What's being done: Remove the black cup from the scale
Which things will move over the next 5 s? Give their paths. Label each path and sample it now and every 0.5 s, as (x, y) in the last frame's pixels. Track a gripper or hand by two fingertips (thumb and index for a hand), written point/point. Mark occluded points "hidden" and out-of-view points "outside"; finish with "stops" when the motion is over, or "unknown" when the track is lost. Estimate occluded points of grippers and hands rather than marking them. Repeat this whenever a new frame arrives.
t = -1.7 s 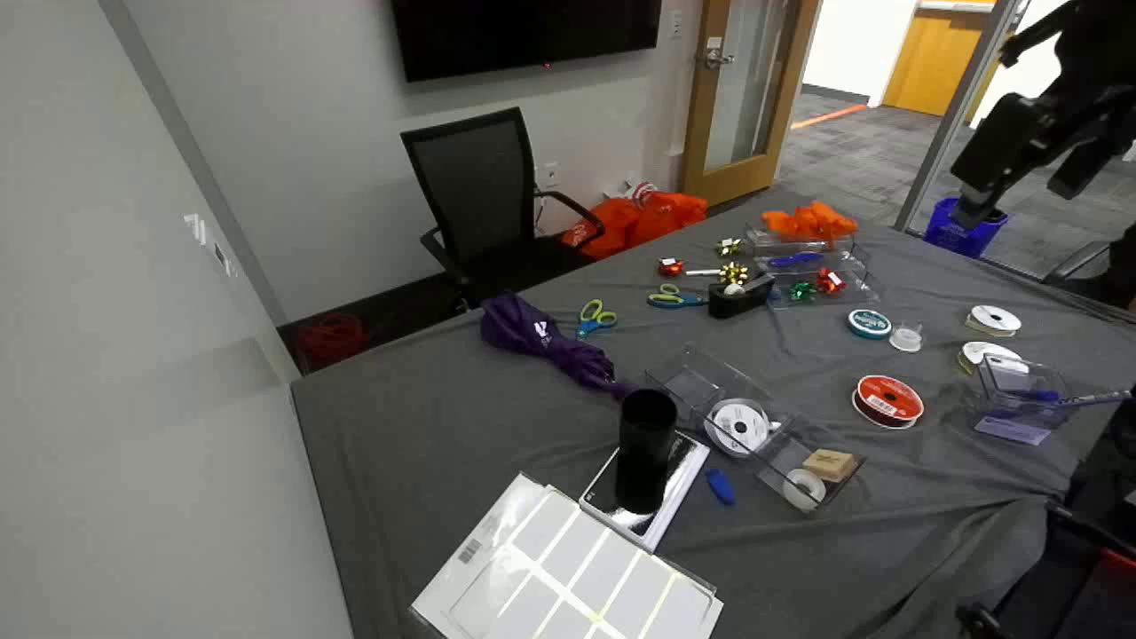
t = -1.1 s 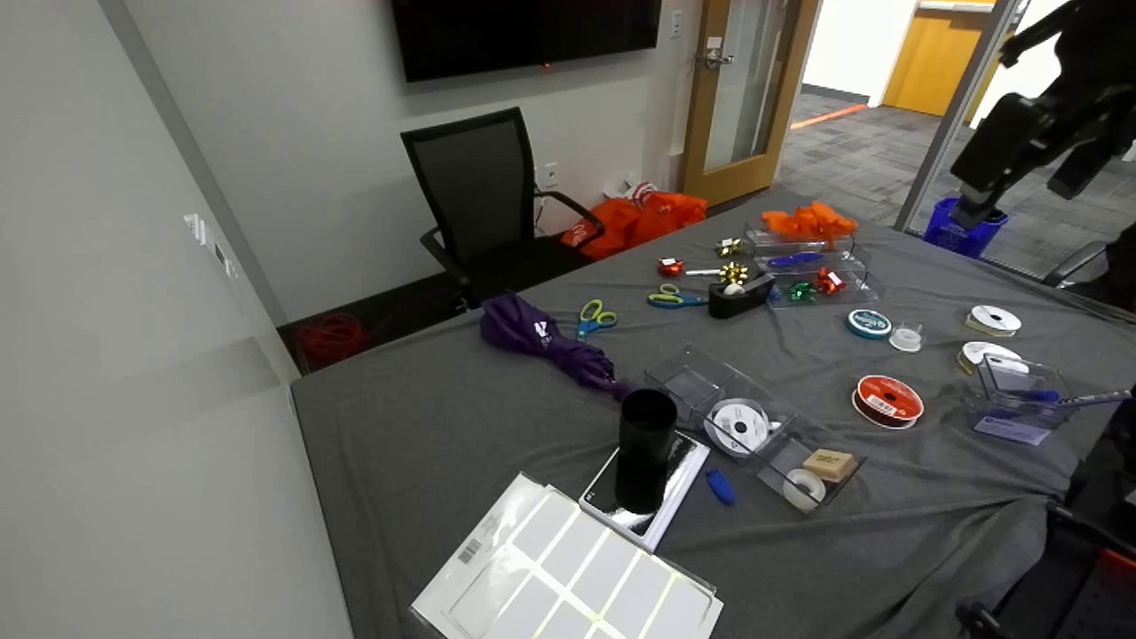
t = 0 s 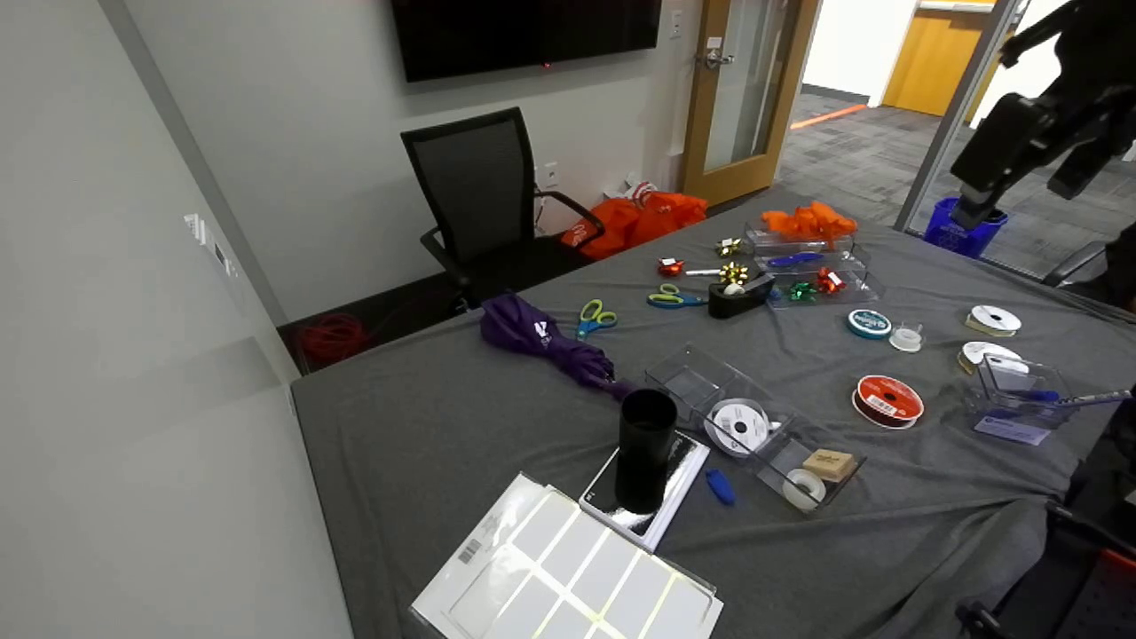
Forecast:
gripper: (1056, 193)/(966, 223) (1056, 193)/(966, 223) (1056, 193)/(966, 223) (1056, 193)/(966, 223) (1044, 197)/(954, 223) (902, 258)/(824, 271) (800, 325)/(730, 324) (749, 347)/(682, 330) (734, 367)/(668, 352) (714, 395)/(650, 382) (713, 403)/(649, 390)

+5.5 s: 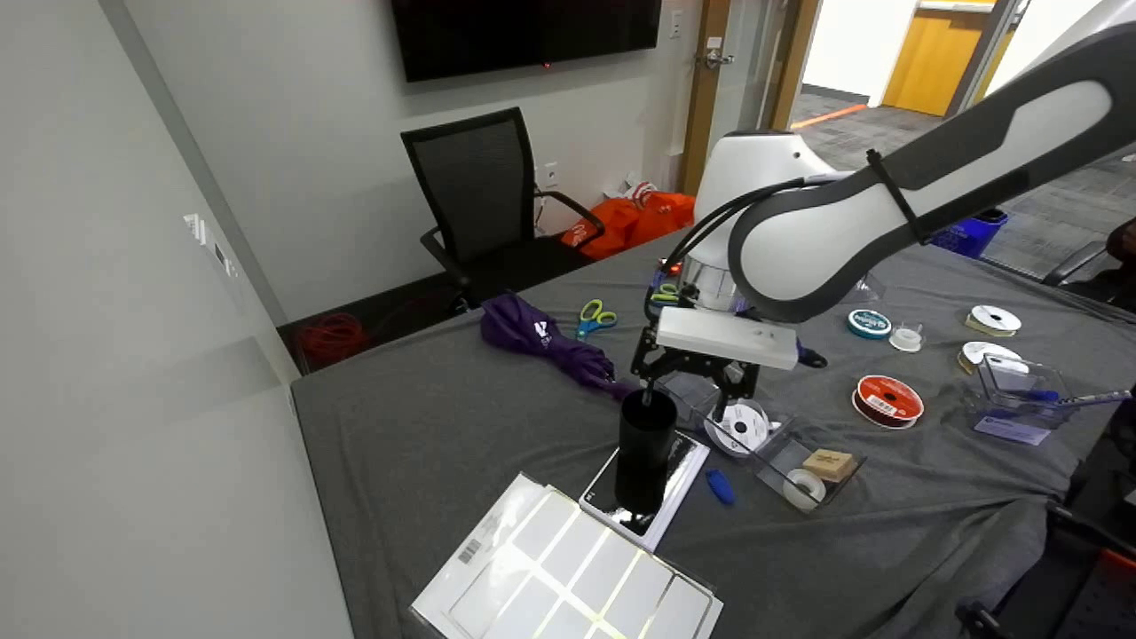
black cup: (646, 433) (646, 433) (646, 433) (646, 433) (646, 433) (645, 432) (641, 424) (647, 416) (668, 399) (676, 326) (678, 267)
human hand: outside outside outside outside outside outside outside outside outside (1099, 160)/(1079, 156) (1054, 181)/(1034, 182)
gripper: (715, 417)/(651, 403) (715, 433)/(652, 414) (717, 436)/(656, 415) (703, 445)/(655, 427) (683, 444)/(665, 438) (673, 440)/(669, 439) (665, 434)/(660, 432) (675, 432)/(670, 431) (705, 416)/(700, 415) (710, 345)/(705, 342) (704, 277)/(700, 275)

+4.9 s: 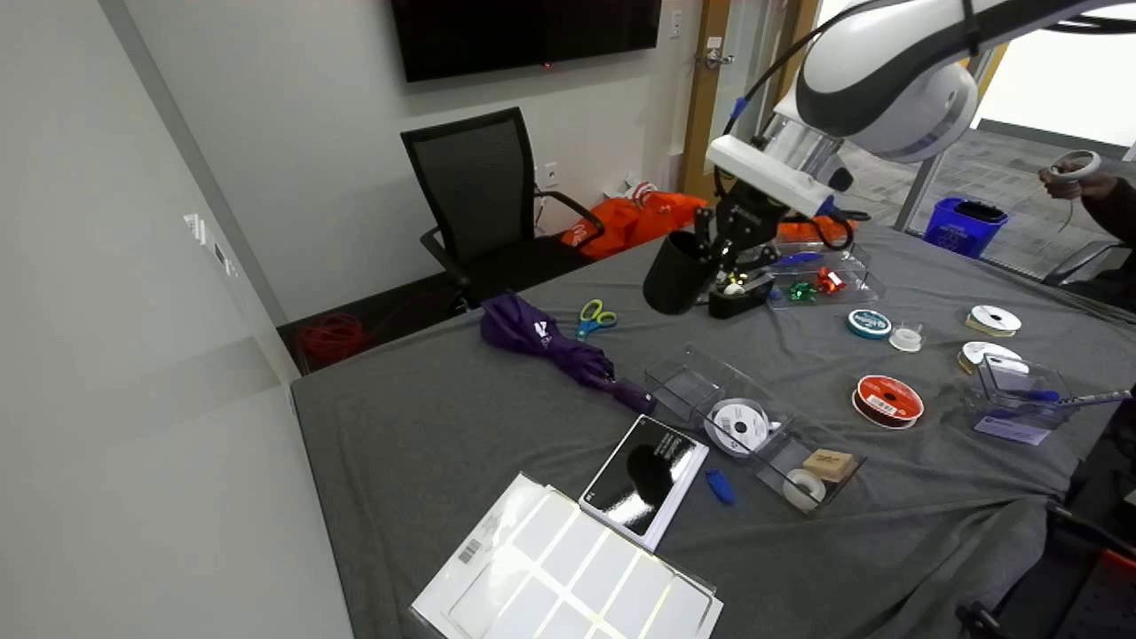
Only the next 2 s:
black cup: (678, 273) (676, 253) (666, 286) (663, 299) (660, 312)
human hand: (1061, 172)/(1040, 172) (1034, 205)/(1016, 209) (1019, 222)/(1003, 231) (1025, 232)/(1010, 240) (1031, 243)/(1016, 248)
gripper: (705, 292)/(701, 289) (696, 266)/(693, 263) (681, 298)/(679, 296) (679, 302)/(678, 300) (670, 323)/(668, 321)

